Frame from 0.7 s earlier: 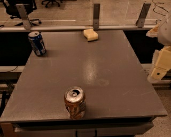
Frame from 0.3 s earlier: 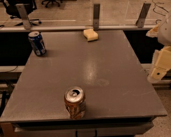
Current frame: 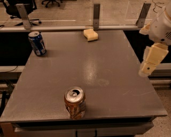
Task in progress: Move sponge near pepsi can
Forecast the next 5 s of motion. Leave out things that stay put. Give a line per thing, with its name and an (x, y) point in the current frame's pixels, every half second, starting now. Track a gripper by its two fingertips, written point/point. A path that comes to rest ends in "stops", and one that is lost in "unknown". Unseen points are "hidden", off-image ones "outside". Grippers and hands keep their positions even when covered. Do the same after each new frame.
yellow sponge: (91, 35) (91, 35) (91, 35) (91, 35) (91, 35) (91, 35) (91, 35) (91, 35) (91, 35) (87, 34) (79, 31)
robot gripper: (142, 75)/(140, 32) (124, 60)/(128, 22) (113, 51)/(122, 17) (108, 47)/(119, 15) (99, 44)/(112, 18) (88, 41)/(102, 22) (84, 41)/(97, 26) (83, 41)/(94, 29) (84, 40)/(91, 31) (83, 39)/(87, 31) (77, 36)/(80, 28)

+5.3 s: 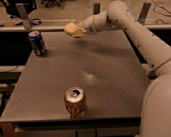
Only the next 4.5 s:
yellow sponge: (73, 30) (61, 35) (59, 41) (59, 47) (59, 50) stops
robot gripper: (73, 35)/(76, 26) (63, 41)/(64, 30) (61, 47)/(61, 36) (60, 51)/(60, 41) (60, 55)/(60, 45) (60, 58)/(60, 43) (63, 58)/(65, 37) (71, 52)/(76, 31) (83, 43)/(93, 22) (95, 34)/(110, 11)

